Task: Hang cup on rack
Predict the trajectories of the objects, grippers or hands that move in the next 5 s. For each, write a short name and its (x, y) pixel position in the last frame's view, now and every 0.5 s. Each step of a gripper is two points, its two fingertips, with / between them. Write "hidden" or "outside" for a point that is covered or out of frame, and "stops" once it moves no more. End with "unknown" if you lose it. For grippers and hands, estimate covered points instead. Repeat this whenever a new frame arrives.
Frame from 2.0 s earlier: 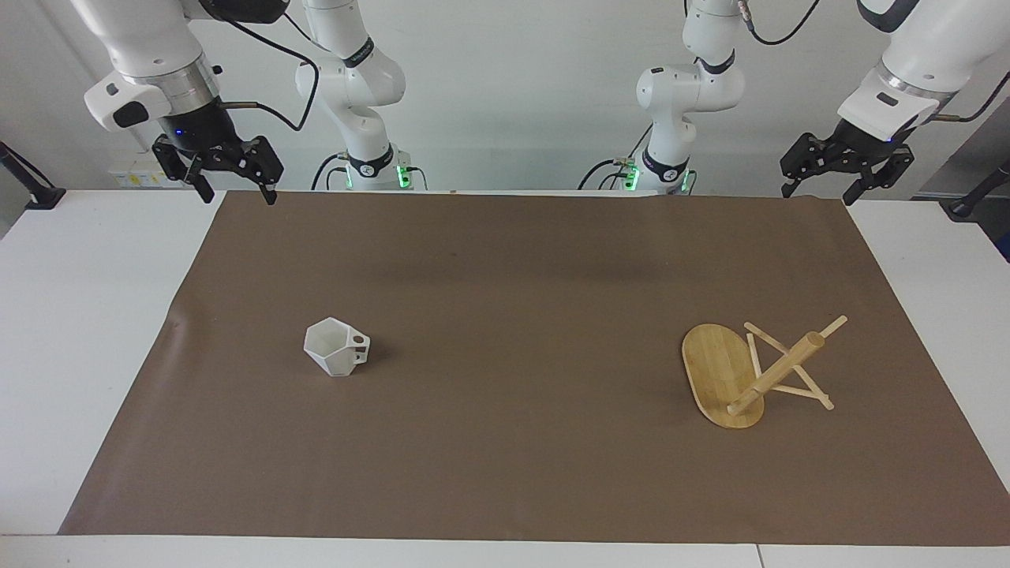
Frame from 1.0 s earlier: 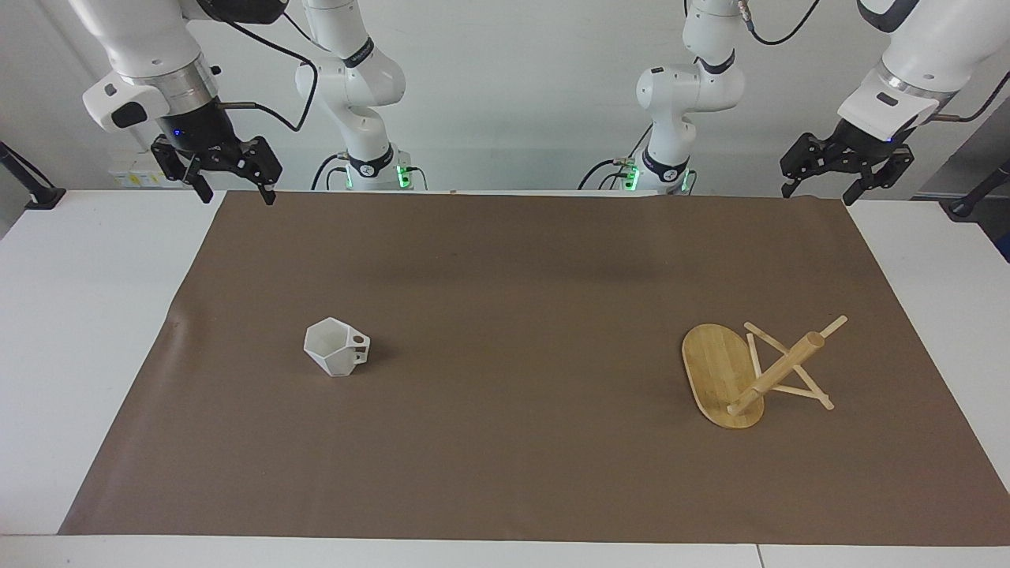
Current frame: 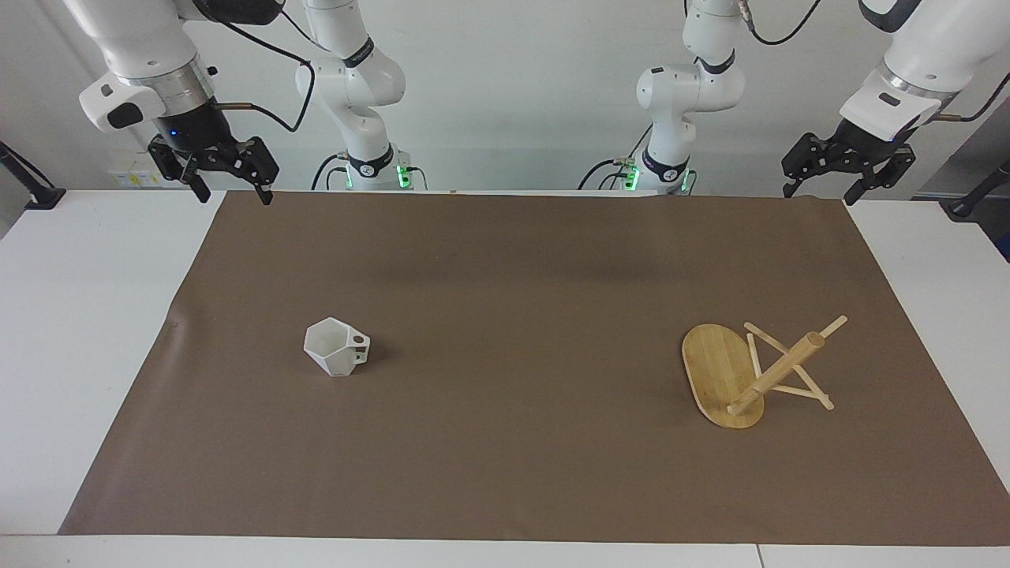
robot's right gripper: (208, 199)/(266, 201) (208, 199)/(266, 201) (208, 199)/(266, 201) (209, 199)/(267, 202) (211, 199)/(268, 201) (211, 200)/(268, 202) (209, 202)/(267, 205) (205, 213)/(263, 215) (227, 245)/(281, 246) (247, 284)/(298, 285) (261, 322)/(309, 323)

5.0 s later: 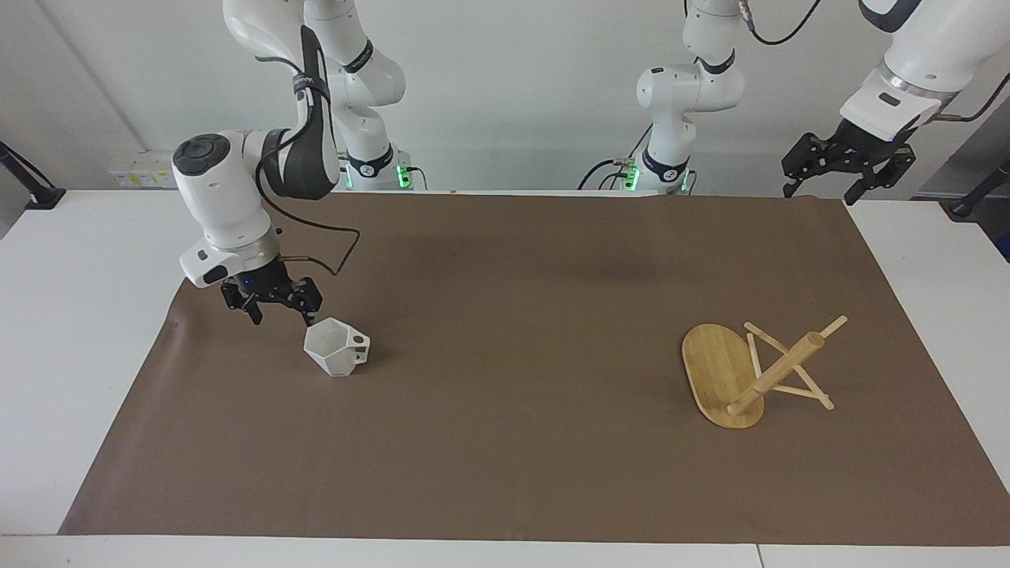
white hexagonal cup: (336, 347) (336, 347) (336, 347) (335, 347) (333, 346) (334, 347) (335, 347) (330, 324) (344, 292) (343, 273) (403, 245)
robot's right gripper: (260, 321)/(308, 322) (277, 332)/(323, 333) (282, 334)/(327, 336) (289, 337)/(323, 338) (308, 340)/(312, 340) (309, 340)/(312, 340) (306, 335)/(309, 335) (303, 314)/(306, 314) (314, 272)/(317, 272) (324, 252)/(327, 252) (384, 236)/(387, 235)

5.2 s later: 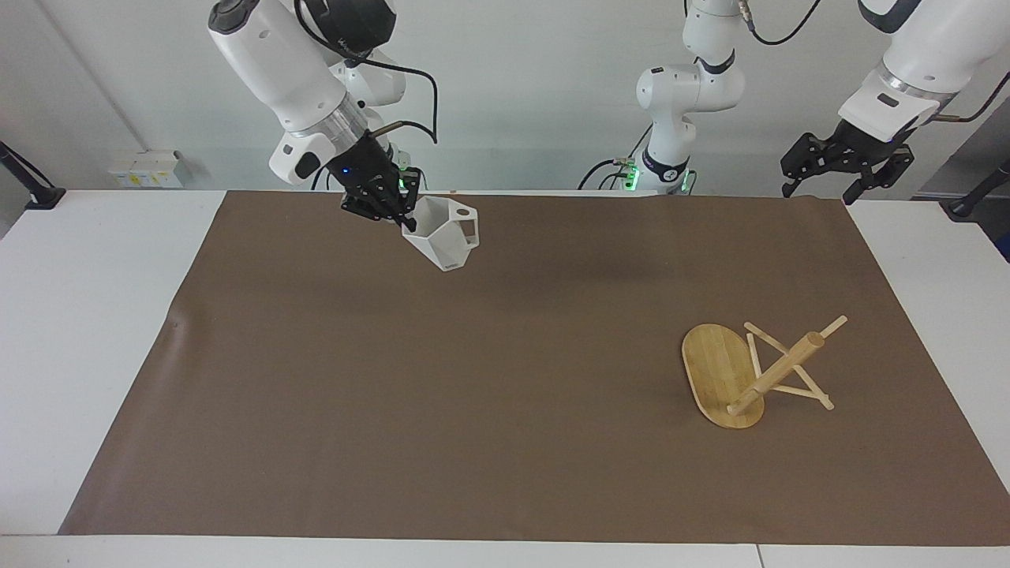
white hexagonal cup: (442, 232) (504, 206) (555, 179) (585, 167) (606, 166) (622, 168) (629, 167) (632, 164) (636, 161) stops
robot's left gripper: (790, 193)/(847, 199) (771, 193)/(827, 195) (721, 202)/(757, 191) (697, 213)/(698, 180) (687, 215)/(668, 171) (682, 219)/(660, 171) (669, 216)/(651, 168) (660, 205)/(645, 157) (658, 200)/(645, 152) (656, 199)/(643, 151) (653, 193)/(640, 145)
robot's right gripper: (407, 230)/(410, 229) (463, 207)/(466, 205) (517, 186)/(520, 184) (553, 174)/(556, 172) (578, 172)/(580, 170) (585, 177)/(587, 175) (593, 173)/(595, 171) (599, 168)/(601, 166) stops

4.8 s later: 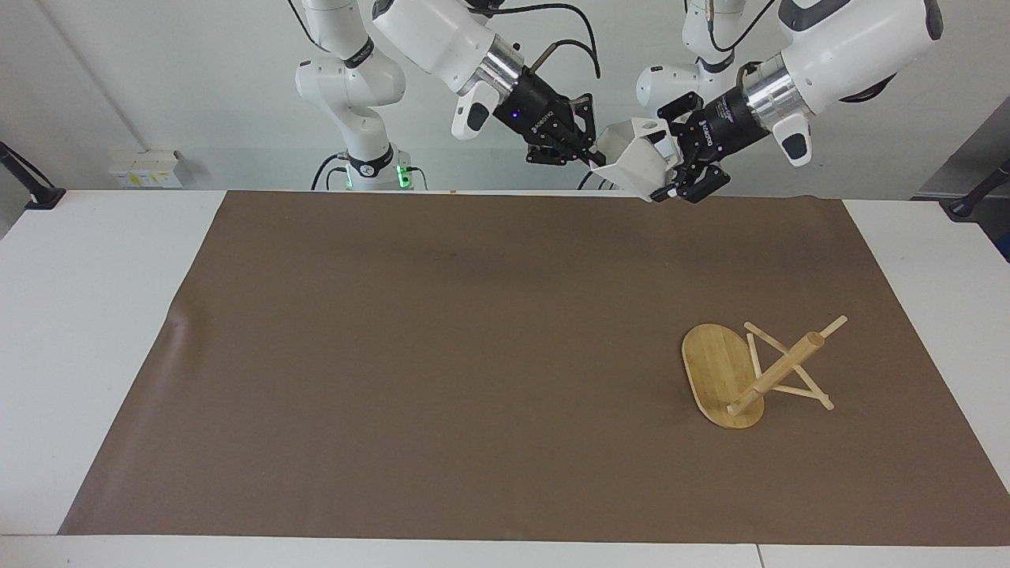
white hexagonal cup: (636, 158) (636, 155) (636, 153) (638, 162) (645, 187) (653, 220) (661, 264) (670, 296) (687, 312) (708, 328) (720, 339)
robot's left gripper: (656, 196)/(642, 148) (649, 187)/(638, 146) (648, 186)/(638, 149) (651, 187)/(640, 150) (659, 206)/(643, 170) (677, 241)/(652, 209) (683, 279)/(656, 249) (697, 311)/(666, 284) (711, 328)/(678, 303) (726, 331)/(692, 308) (736, 342)/(701, 322)
robot's right gripper: (600, 167)/(603, 165) (600, 167)/(602, 165) (601, 167)/(603, 165) (597, 170)/(607, 162) (576, 177)/(618, 144) (572, 179)/(616, 146) (524, 208)/(570, 178) (433, 246)/(483, 222) (347, 262)/(401, 246) (289, 261)/(344, 252) (251, 253)/(303, 249)

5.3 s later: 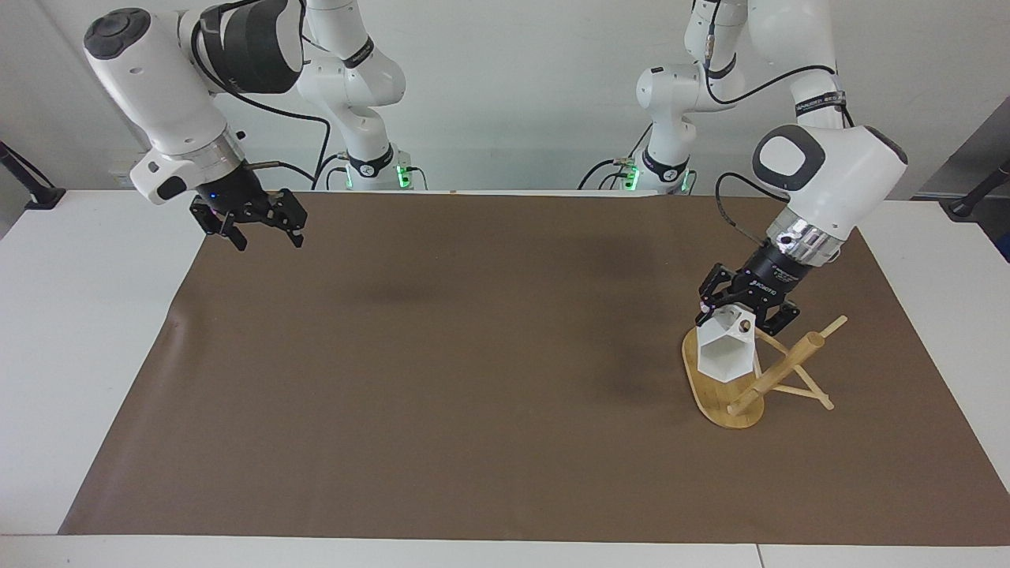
white hexagonal cup: (726, 344) (730, 346) (745, 350) (750, 353) (751, 355) (745, 353) (749, 352) (754, 352) (753, 365) stops
robot's left gripper: (738, 344)/(702, 326) (740, 345)/(705, 328) (753, 346)/(719, 331) (755, 348)/(722, 335) (754, 349)/(722, 337) (746, 346)/(714, 334) (755, 346)/(724, 334) (757, 345)/(726, 334) (762, 344)/(725, 330) (773, 329)/(733, 309) (784, 290)/(737, 257)
robot's right gripper: (246, 247)/(298, 244) (232, 226)/(284, 224) (210, 203)/(264, 201) (193, 195)/(247, 195) (194, 201)/(247, 201) (189, 201)/(243, 202) stops

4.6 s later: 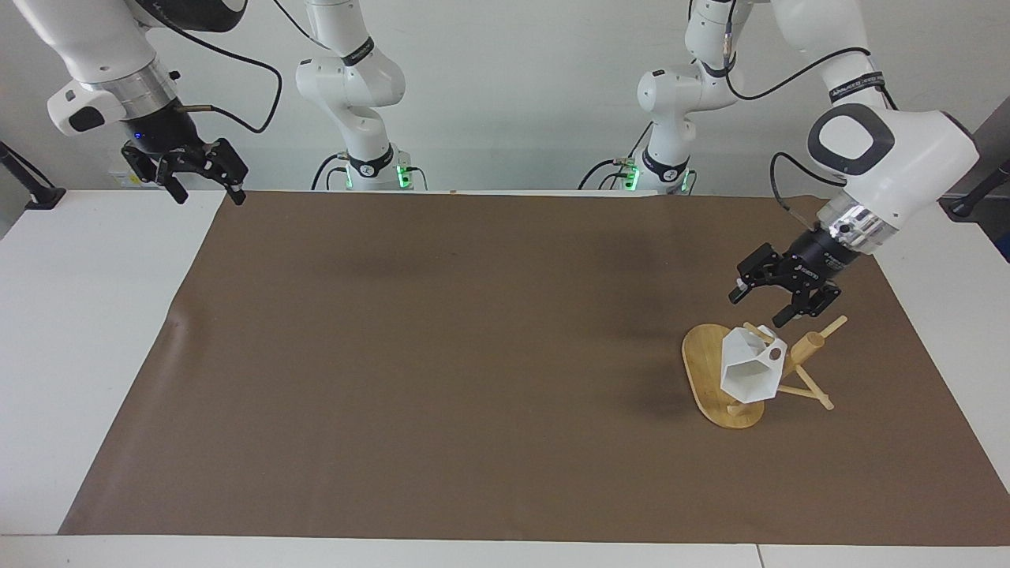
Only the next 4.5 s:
robot's left gripper: (776, 325)/(735, 304) (777, 287)/(730, 253) (751, 281)/(723, 242) (753, 270)/(751, 237) (763, 256)/(789, 234) (767, 220)/(820, 217) (769, 187)/(826, 190) (769, 177)/(827, 181) (786, 177)/(843, 180) (790, 177)/(847, 180)

